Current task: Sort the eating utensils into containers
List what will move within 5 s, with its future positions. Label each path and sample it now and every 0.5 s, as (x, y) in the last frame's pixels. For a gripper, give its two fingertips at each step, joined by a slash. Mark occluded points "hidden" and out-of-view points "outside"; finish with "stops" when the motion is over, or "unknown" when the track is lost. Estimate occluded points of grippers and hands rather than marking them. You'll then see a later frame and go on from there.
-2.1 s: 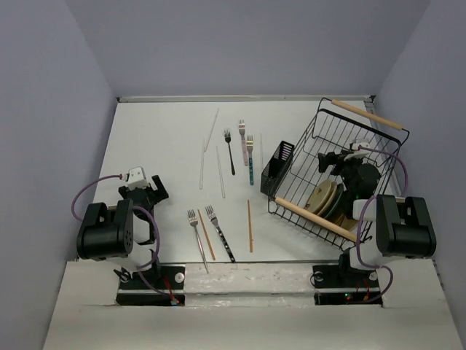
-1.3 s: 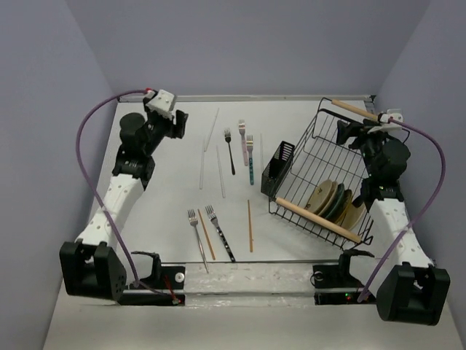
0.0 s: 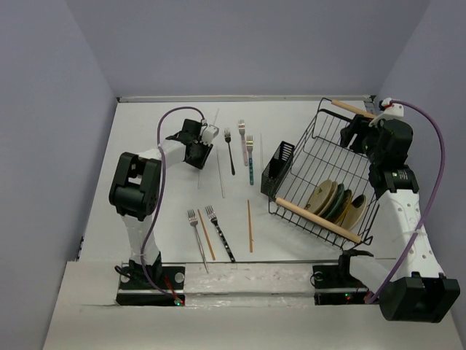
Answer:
white chopstick: (201, 163) (188, 160) (183, 140) (187, 124) (196, 117) (199, 121) (229, 117) (278, 107) (283, 126) (287, 127) (289, 130)
robot's left gripper: (198, 164)/(203, 166) (187, 162)/(187, 162) (177, 149)/(177, 149) (187, 118)/(187, 118) (193, 120)/(193, 120) (197, 128)/(197, 128) (189, 125)/(207, 139) (180, 129)/(201, 142) (173, 144)/(194, 155) (175, 147)/(195, 158) (176, 148)/(196, 158)
robot's right gripper: (340, 129)/(358, 132) (340, 129)/(358, 131) (317, 130)/(332, 127) (248, 119)/(258, 109) (208, 116)/(217, 109) (194, 113)/(198, 109) (206, 113)/(206, 113) (273, 95)/(273, 95) (279, 116)/(279, 116) (285, 114)/(285, 114) (296, 110)/(296, 110)

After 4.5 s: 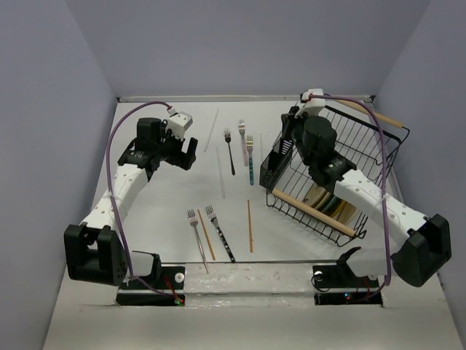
white chopstick: (212, 130) (212, 130) (212, 130) (212, 130) (212, 130) (212, 130) (212, 130) (212, 130) (211, 130) (207, 121) (197, 84)
robot's left gripper: (175, 147)/(195, 158) (176, 148)/(196, 158) (176, 148)/(196, 159) (176, 149)/(196, 160) (176, 149)/(196, 160) (190, 134)/(207, 143) (205, 112)/(220, 119) (207, 127)/(217, 132) (212, 130)/(212, 130) (208, 129)/(208, 129) (195, 79)/(195, 79)
robot's right gripper: (285, 114)/(285, 114) (296, 110)/(296, 110) (289, 125)/(289, 125) (290, 130)/(290, 130) (285, 131)/(296, 131) (293, 124)/(306, 124) (300, 121)/(313, 119) (301, 130)/(315, 128) (304, 130)/(318, 128) (305, 131)/(319, 129) (288, 116)/(300, 112)

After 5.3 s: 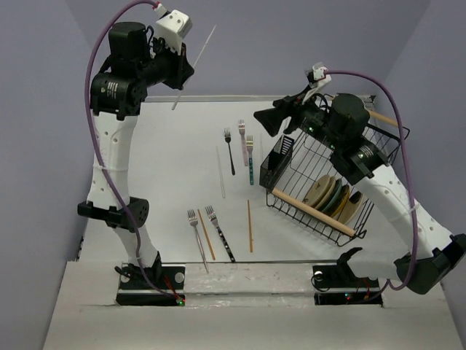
white chopstick: (194, 68) (206, 96) (209, 102) (215, 108) (266, 104) (294, 111) (291, 125) (285, 132) stops
robot's left gripper: (193, 70)/(193, 70) (204, 99)/(204, 99) (209, 107)/(209, 107) (211, 108)/(211, 108) (196, 114)/(217, 132) (192, 127)/(213, 144) (191, 132)/(211, 149) (191, 135)/(211, 151) (205, 148)/(219, 157) (212, 161)/(226, 168) (218, 163)/(224, 166)
robot's right gripper: (254, 113)/(271, 102) (216, 98)/(228, 88) (211, 89)/(223, 83) (209, 87)/(209, 87) (265, 84)/(265, 84) (295, 104)/(295, 104) (289, 115)/(289, 115) (283, 122)/(293, 122) (287, 118)/(298, 118) (296, 116)/(308, 115) (297, 120)/(310, 119)

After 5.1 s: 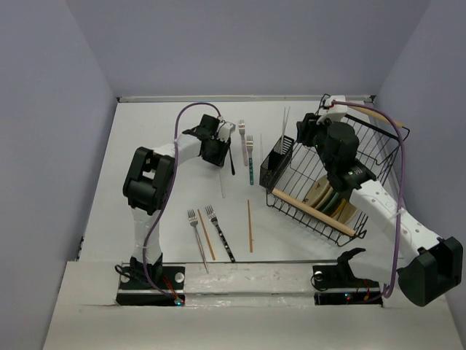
white chopstick: (221, 172) (202, 163) (200, 163) (200, 163) (200, 163) (200, 163) (199, 162) (195, 146) (196, 129) (197, 126) (199, 130)
robot's left gripper: (217, 162)/(223, 165) (207, 156)/(207, 156) (204, 152)/(204, 152) (204, 129)/(204, 129) (189, 147)/(204, 153) (196, 158)/(206, 163) (202, 159)/(202, 159) (198, 143)/(198, 143) (198, 125)/(198, 125) (198, 124)/(198, 124) (201, 128)/(201, 128)
robot's right gripper: (298, 121)/(311, 120) (307, 121)/(320, 121) (302, 123)/(315, 121) (269, 125)/(282, 119) (269, 126)/(282, 119) (271, 129)/(285, 123) (273, 130)/(287, 123) (270, 133)/(283, 126) (228, 128)/(239, 122) (206, 118)/(216, 115) (196, 116)/(201, 114)

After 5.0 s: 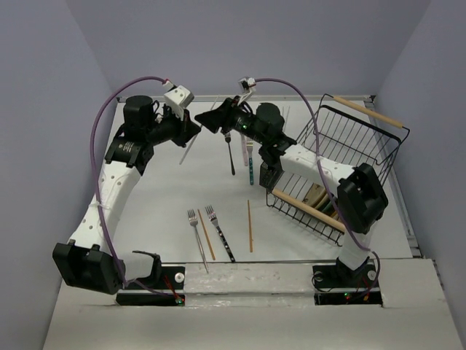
white chopstick: (199, 131) (209, 131) (288, 109) (293, 126) (286, 133) stops
fork with black patterned handle: (221, 234) (221, 234) (221, 234) (221, 234) (221, 234) (221, 234) (221, 234) (221, 234) (221, 234) (218, 228) (216, 193)
robot's left gripper: (201, 128)/(201, 128) (190, 125)/(209, 139) (182, 136)/(202, 149) (181, 138)/(201, 151) (180, 138)/(201, 151) (177, 143)/(198, 156) (155, 152)/(177, 160) (149, 154)/(171, 160) stops
robot's right gripper: (196, 116)/(201, 114) (206, 117)/(206, 117) (287, 95)/(287, 95) (291, 119)/(291, 119) (282, 128)/(286, 128) (284, 117)/(297, 117) (218, 172)/(230, 165) (210, 232)/(224, 220) (217, 236)/(224, 231) (220, 231)/(222, 230) (201, 189)/(202, 188)

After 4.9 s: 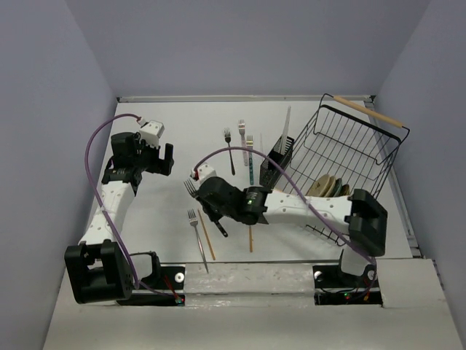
fork with black patterned handle: (206, 208) (255, 135) (267, 131) (267, 146) (268, 152) (272, 155) stops
robot's left gripper: (150, 154)/(173, 161) (150, 153)/(173, 160) (151, 152)/(173, 160) (151, 153)/(173, 160) (151, 152)/(173, 160) (152, 153)/(174, 161) (152, 153)/(174, 161) (148, 153)/(171, 160) (136, 159)/(159, 164) stops
robot's right gripper: (205, 207)/(207, 206) (258, 118)/(261, 117) (269, 123)/(271, 122) (263, 145)/(264, 144) (263, 153)/(264, 151) (260, 159)/(269, 149) (257, 130)/(269, 118) (234, 162)/(246, 154) (190, 230)/(197, 224) (191, 231)/(196, 228) (193, 234)/(197, 231)

